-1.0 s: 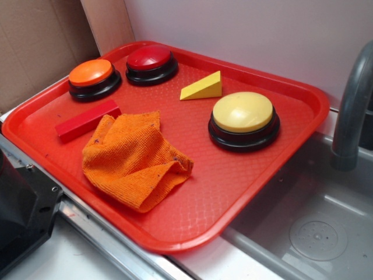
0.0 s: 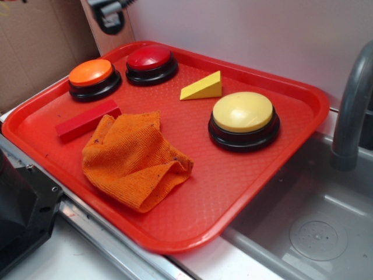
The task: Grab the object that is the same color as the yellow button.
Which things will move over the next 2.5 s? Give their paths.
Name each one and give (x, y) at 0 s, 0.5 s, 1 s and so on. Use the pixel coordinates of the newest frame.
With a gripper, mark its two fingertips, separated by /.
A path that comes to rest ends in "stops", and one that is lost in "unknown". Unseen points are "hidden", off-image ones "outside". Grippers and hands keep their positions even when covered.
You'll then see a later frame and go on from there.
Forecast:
yellow wedge block: (205, 88) (205, 88) (205, 88) (205, 88) (201, 88) (191, 89)
robot's right gripper: (103, 12)/(115, 31) (166, 40)/(174, 64) (196, 60)/(205, 83) (202, 78)/(206, 100) (223, 84)/(226, 107) (225, 90)/(229, 108)

